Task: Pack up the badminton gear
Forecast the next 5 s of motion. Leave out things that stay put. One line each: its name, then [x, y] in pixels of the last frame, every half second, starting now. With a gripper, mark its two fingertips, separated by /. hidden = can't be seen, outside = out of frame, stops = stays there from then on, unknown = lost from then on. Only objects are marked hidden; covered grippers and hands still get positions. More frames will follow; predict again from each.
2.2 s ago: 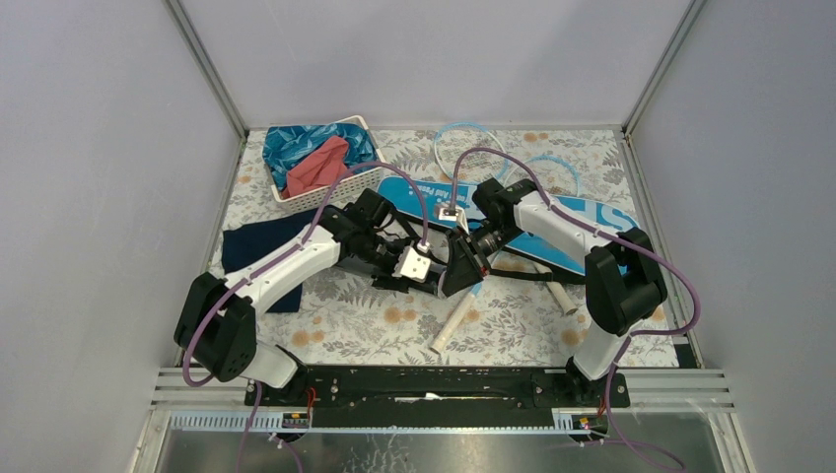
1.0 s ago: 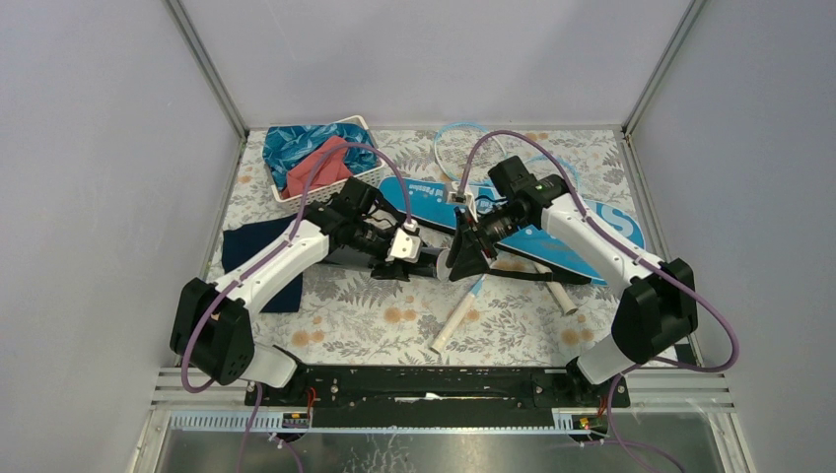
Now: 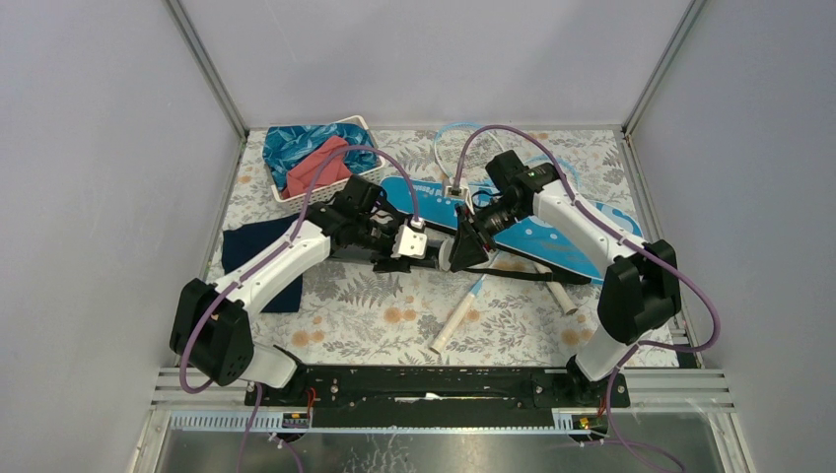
translucent white tube lid: [447, 255] [447, 251] [449, 247] [451, 243] [451, 237] [453, 236] [459, 240] stops
robot's left gripper: [421, 246]/[415, 272] [421, 241]/[416, 267] [423, 238]/[420, 265] [424, 235]/[422, 262] [423, 232]/[422, 258] [425, 231]/[425, 257] [430, 236]/[429, 263] [433, 239]/[431, 266] [434, 240]/[432, 266] [431, 238]/[429, 264] [428, 237]/[425, 263]
robot's right gripper: [450, 269]/[449, 261] [449, 265]/[449, 257] [449, 262]/[449, 253] [447, 249]/[450, 240] [444, 242]/[446, 239] [448, 239]/[451, 234] [465, 228]/[471, 217] [466, 231]/[471, 220] [465, 235]/[466, 231] [471, 231]/[471, 231] [476, 235]/[476, 235]

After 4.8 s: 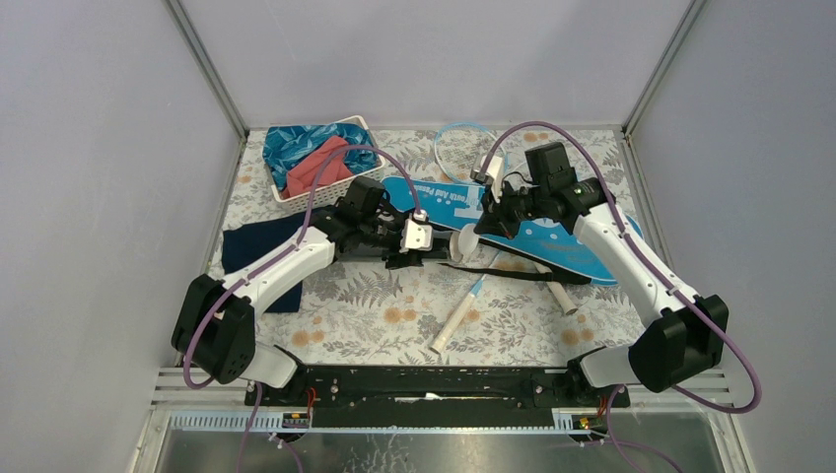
black shuttlecock tube: [379, 248] [379, 248] [379, 248] [380, 249] [382, 251] [384, 254] [386, 259] [388, 262] stops
robot's left gripper: [429, 238]/[426, 264] [429, 238]/[426, 264] [430, 239]/[426, 265] [431, 240]/[428, 266] [430, 241]/[428, 267] [429, 242]/[429, 268] [428, 244]/[431, 269] [431, 236]/[440, 258] stops

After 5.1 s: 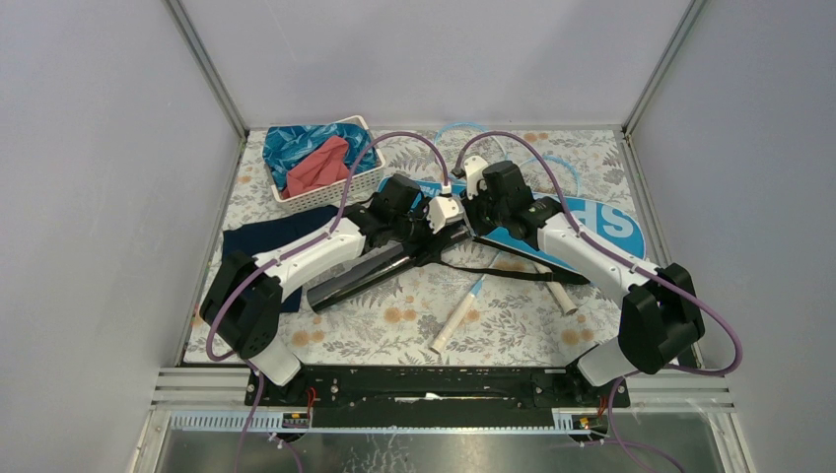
black shuttlecock tube: [388, 265] [386, 267] [383, 269] [378, 271] [374, 267] [374, 259] [374, 253] stops
translucent white tube lid: [468, 226] [466, 228] [465, 229] hidden hidden hidden hidden [456, 245] [460, 248] stops
robot's left gripper: [433, 238]/[443, 259] [431, 240]/[439, 262] [429, 243]/[439, 263] [420, 240]/[432, 260] [418, 239]/[429, 260] [422, 233]/[427, 257] [424, 228]/[425, 253] [428, 243]/[423, 268] stops
robot's right gripper: [465, 223]/[465, 223] [464, 226]/[464, 226] [461, 228]/[461, 228] [454, 233]/[455, 232] [452, 236]/[458, 232] [455, 240]/[463, 230] [465, 253]/[474, 236] [468, 247]/[475, 228] [464, 249]/[467, 233] [465, 238]/[465, 238] [469, 233]/[469, 233]

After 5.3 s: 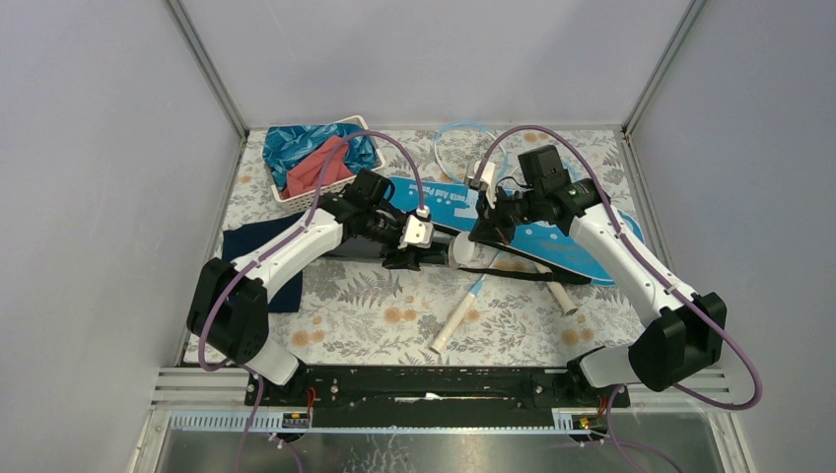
robot's right gripper: [469, 237]/[469, 237] [465, 241]/[465, 241] [464, 241]/[464, 241] [462, 243]/[462, 243] [461, 245]/[461, 245] [460, 244]/[460, 244] [458, 249]/[463, 242] stops

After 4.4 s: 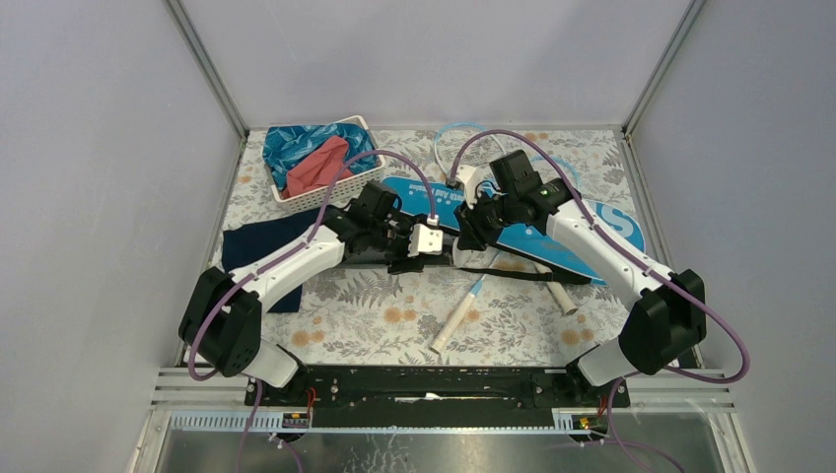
black shuttlecock tube: [379, 252] [376, 255] [374, 257] [371, 259] [369, 261] [365, 265] [369, 264] [375, 263] stops
translucent white tube lid: [461, 252] [457, 254] [453, 255] [451, 259] [449, 265] [445, 272] [450, 272] [456, 270] stops
robot's left gripper: [428, 246]/[425, 271] [425, 248]/[423, 273] [422, 249]/[420, 275] [419, 252]/[417, 278] [417, 255]/[415, 281] [417, 263]/[413, 288] [420, 265]/[415, 290] [429, 261]/[424, 287] stops
robot's right gripper: [458, 247]/[462, 240] [456, 249]/[459, 243] [453, 253]/[457, 249] [451, 259]/[455, 254] [449, 263]/[453, 259] [446, 274]/[451, 269] [448, 278]/[454, 271] [457, 266]/[464, 254] [459, 266]/[465, 254] [458, 272]/[463, 263] [458, 273]/[463, 267]

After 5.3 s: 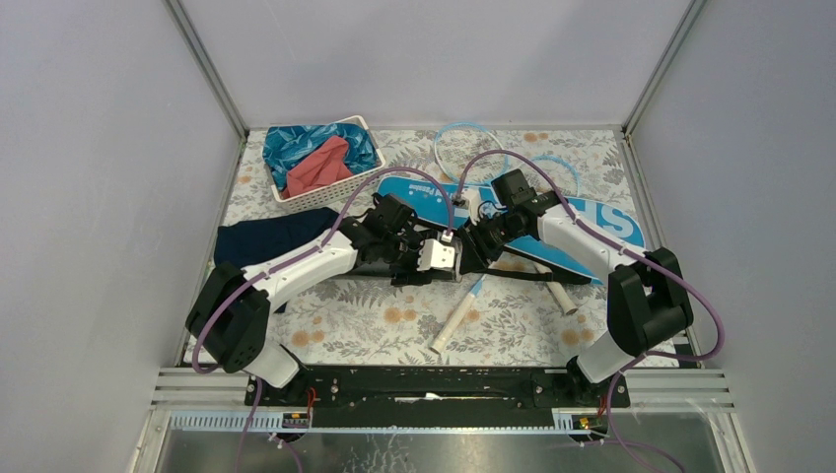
black shuttlecock tube: [380, 261] [381, 259] [387, 255] [388, 250] [387, 241] [384, 233] [379, 234] [374, 245] [370, 260] [373, 266] [371, 268]
translucent white tube lid: [460, 263] [462, 257] [469, 247] [480, 247] [506, 276] [509, 278] hidden hidden hidden hidden hidden
robot's left gripper: [429, 260]/[426, 285] [434, 249]/[432, 275] [440, 241]/[440, 267] [439, 234]/[442, 259] [436, 229]/[439, 254] [423, 205]/[431, 229] [419, 206]/[426, 229] [420, 225]/[424, 247] [417, 241]/[421, 262] [418, 256]/[422, 277] [406, 254]/[408, 284]
robot's right gripper: [458, 272]/[463, 265] [462, 259]/[470, 248] [468, 238]/[479, 224] [472, 236]/[480, 226] [475, 237]/[484, 228] [499, 275]/[509, 267] [493, 282]/[502, 275] [498, 282]/[498, 282] [496, 287]/[500, 284] [500, 287]/[500, 287] [500, 293]/[500, 293]

